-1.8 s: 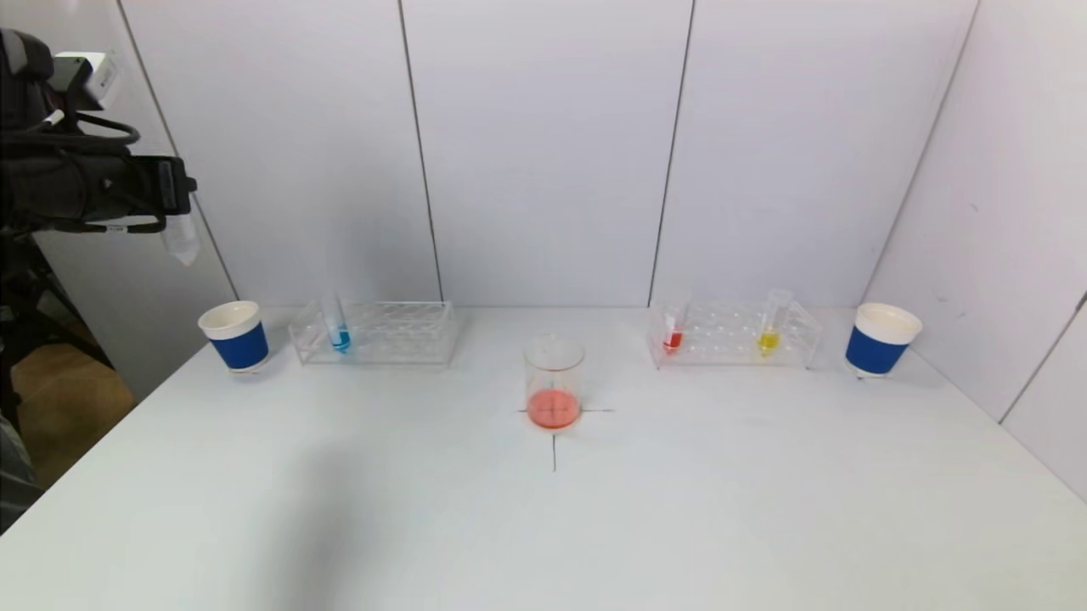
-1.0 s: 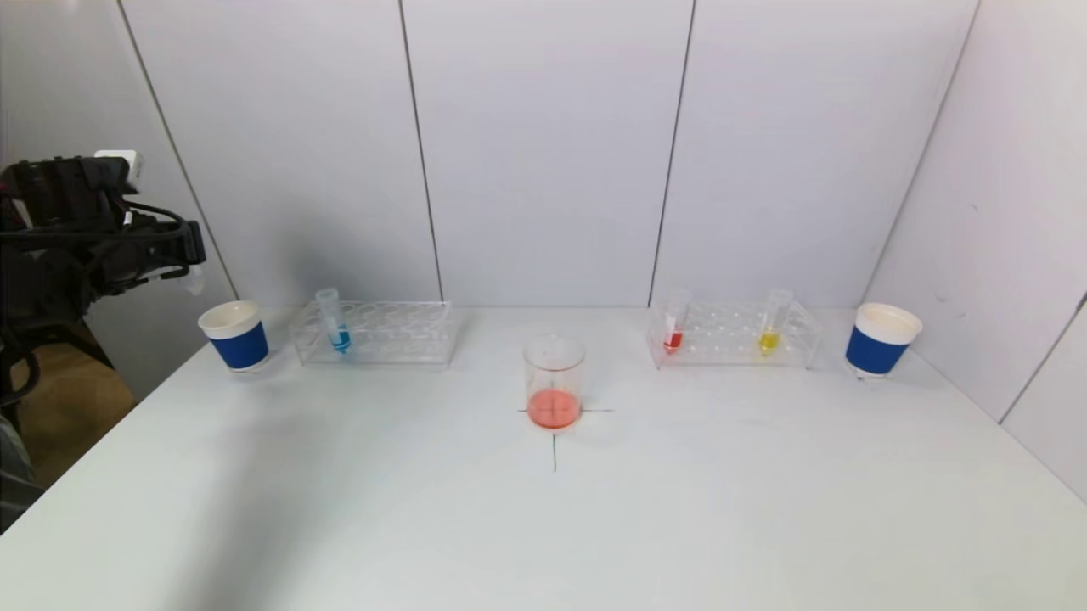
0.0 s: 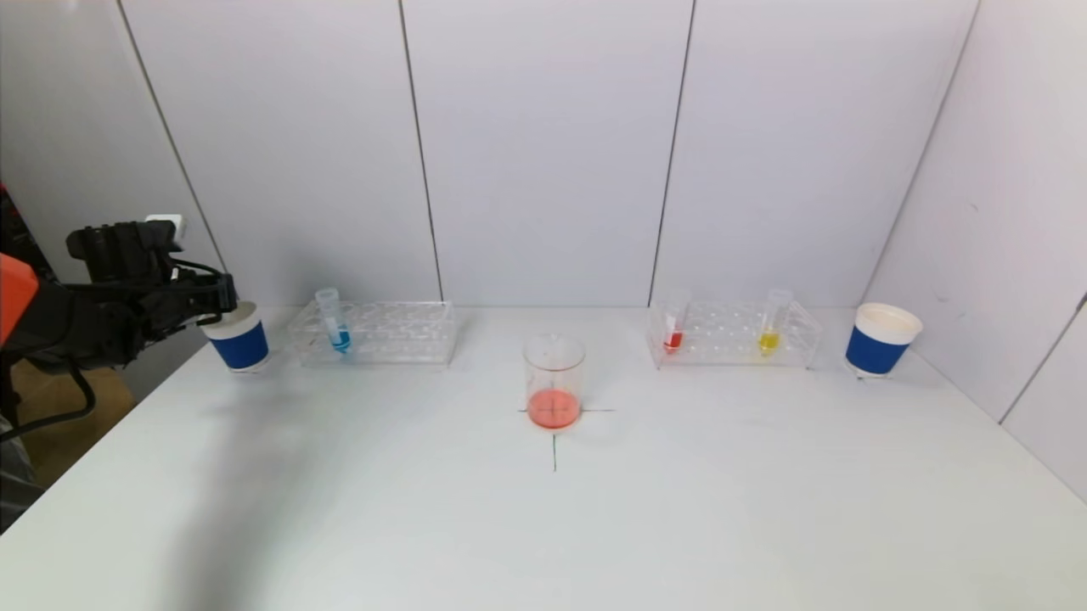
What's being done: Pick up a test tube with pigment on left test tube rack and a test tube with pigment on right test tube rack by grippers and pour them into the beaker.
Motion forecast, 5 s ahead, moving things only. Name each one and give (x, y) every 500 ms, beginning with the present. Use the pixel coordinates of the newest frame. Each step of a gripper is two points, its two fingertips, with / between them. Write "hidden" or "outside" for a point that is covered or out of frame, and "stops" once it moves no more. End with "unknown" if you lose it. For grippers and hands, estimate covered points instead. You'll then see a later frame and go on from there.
empty clear test tube: (224, 305) (226, 307) (226, 311) (228, 334) stops
robot's left gripper: (205, 277)/(222, 276) (207, 280)/(223, 279) (202, 279)/(226, 277) (180, 279)/(246, 274) (175, 260)/(247, 256) (175, 224)/(260, 226) (69, 259)/(186, 266) outside/(60, 477) outside outside outside

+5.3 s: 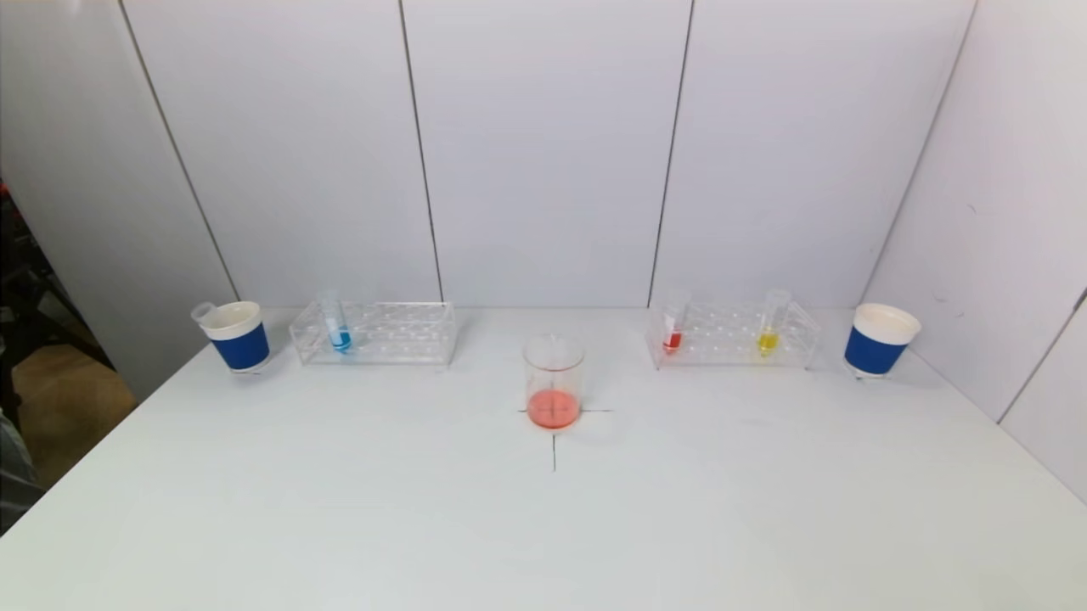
robot's right gripper: outside outside outside outside outside outside outside (936, 209)/(1046, 211) (837, 249)/(925, 251) (797, 283)/(874, 285) (772, 306)/(843, 309)

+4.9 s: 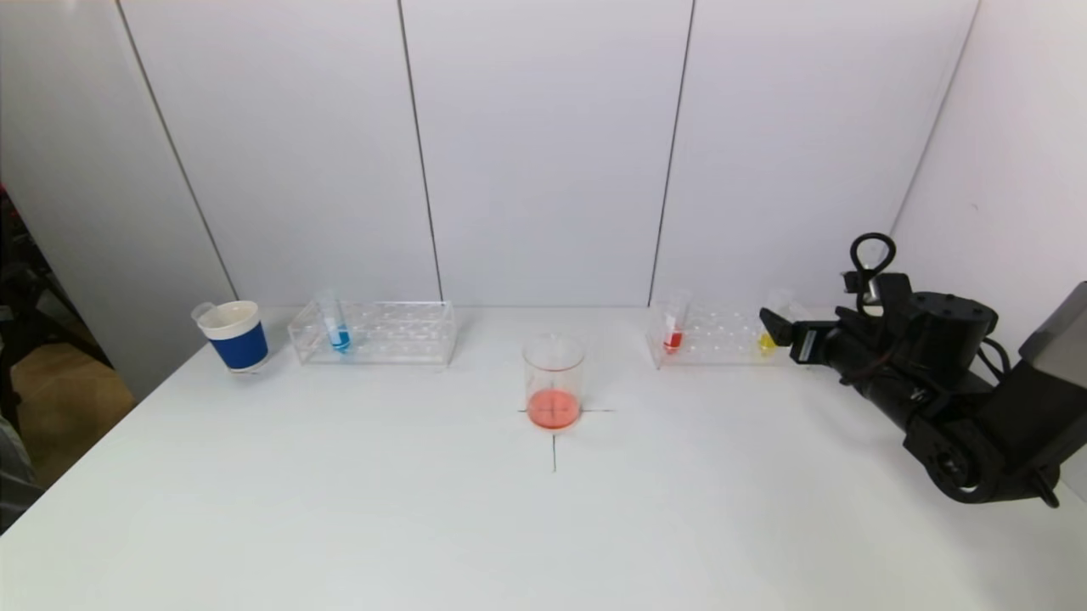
robot's right gripper: (775, 304)/(846, 307) (762, 310)/(830, 313) (757, 310)/(824, 313) (753, 308)/(818, 310) (749, 302)/(814, 304) (746, 300)/(809, 303) (743, 296)/(805, 298) (743, 296)/(805, 298) (744, 295)/(805, 297) (763, 297)/(787, 297) (766, 297)/(784, 297)

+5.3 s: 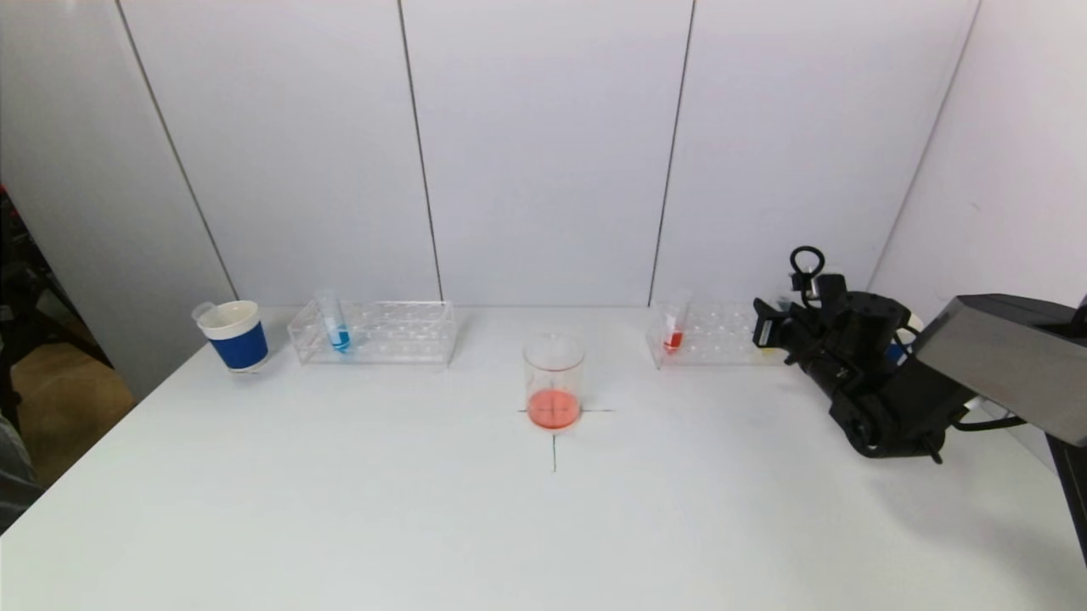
test tube with yellow pigment: (776, 322) (786, 295) (796, 268) (804, 236) (800, 188) (732, 159) (668, 141) (639, 200) (617, 245) (599, 269) (585, 288)
robot's right gripper: (766, 296)/(785, 297) (767, 286)/(786, 286) (778, 257)/(798, 256) (793, 210)/(813, 210) (786, 151)/(807, 150) (726, 111)/(746, 103) (640, 122)/(655, 110) (611, 189)/(619, 169) (591, 250)/(593, 228) (578, 275)/(576, 254) (566, 294)/(562, 273)

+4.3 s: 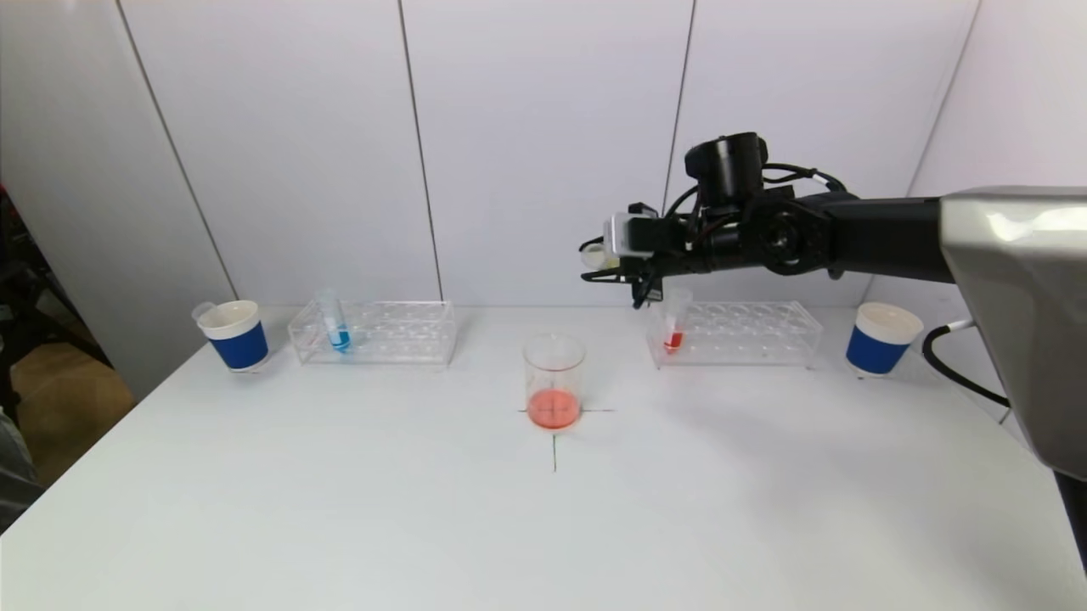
test tube with yellow pigment: (606, 260) (591, 279) (581, 296) (576, 310) (574, 316) (572, 313) (570, 309) (569, 306) stops
robot's right gripper: (584, 264)/(584, 242) (572, 285)/(569, 264) (561, 303)/(556, 283) (561, 315)/(554, 296) (559, 321)/(550, 303) (556, 318)/(546, 301) (552, 314)/(543, 297) (558, 307)/(547, 291) (561, 304)/(549, 289) (558, 298)/(546, 284) (550, 303)/(540, 287)

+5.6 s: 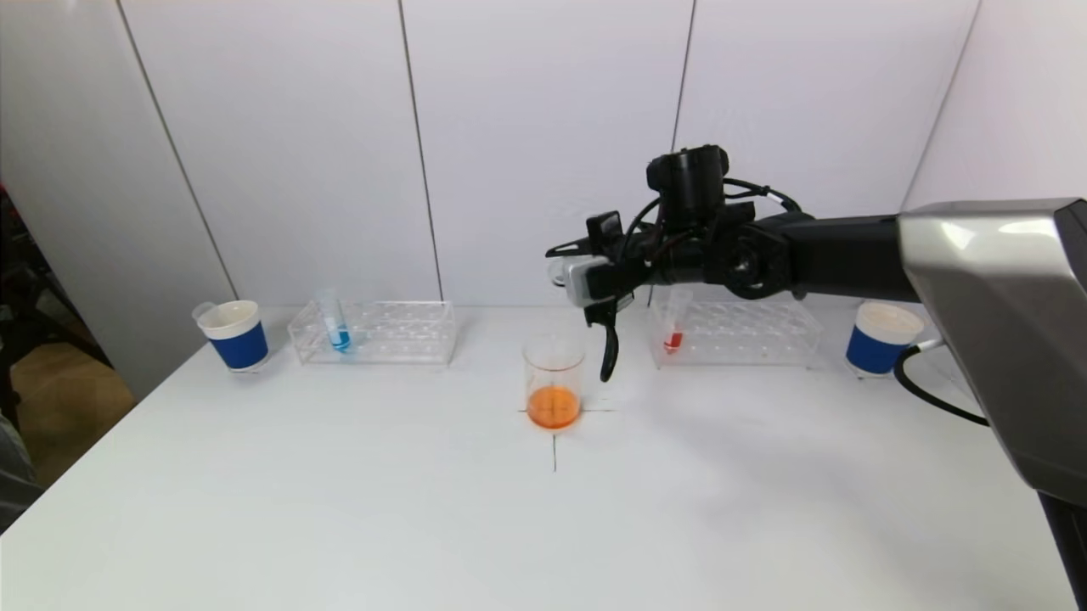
test tube with yellow pigment: (569, 265) (589, 202) (656, 153) (759, 145) (837, 164) (869, 199) (878, 237) (888, 274) (882, 292) (885, 285) (895, 263)
robot's right gripper: (555, 266)/(551, 244) (567, 189)/(576, 168) (636, 132)/(655, 119) (747, 114)/(770, 111) (832, 135)/(855, 135) (887, 178)/(910, 180) (897, 218)/(919, 221) (889, 241)/(910, 244) (882, 259)/(903, 262) (883, 248)/(905, 250) (896, 224)/(919, 226)

